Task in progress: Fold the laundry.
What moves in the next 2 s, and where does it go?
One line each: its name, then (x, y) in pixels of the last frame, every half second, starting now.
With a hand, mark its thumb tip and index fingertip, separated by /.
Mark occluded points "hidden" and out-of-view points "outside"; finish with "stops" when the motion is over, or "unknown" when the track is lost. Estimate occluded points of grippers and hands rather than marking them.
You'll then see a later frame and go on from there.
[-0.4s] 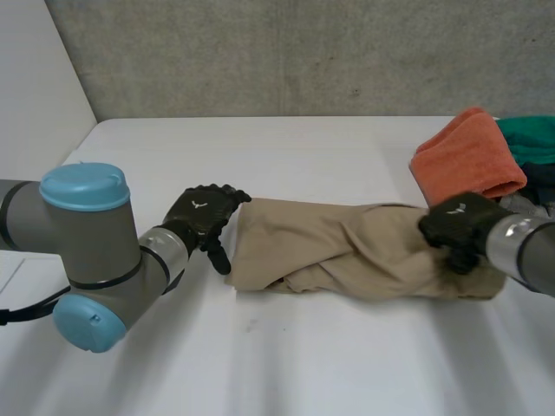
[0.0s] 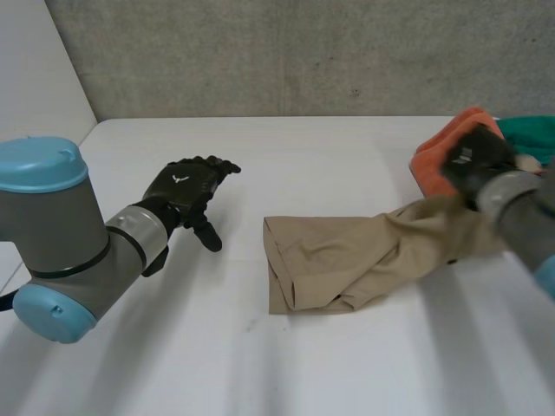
tan trousers: (382, 251) (305, 253) (302, 250) (305, 264) (304, 264)
left black-gloved robot hand: (216, 247)/(238, 170) (211, 217)/(232, 134) (283, 205)/(317, 129) (249, 272)/(274, 206) (256, 251)/(290, 171)
right black-gloved robot hand: (460, 198)/(443, 172) (290, 253)/(254, 206) (388, 236)/(370, 159) (360, 291)/(334, 226) (370, 272)/(329, 199)

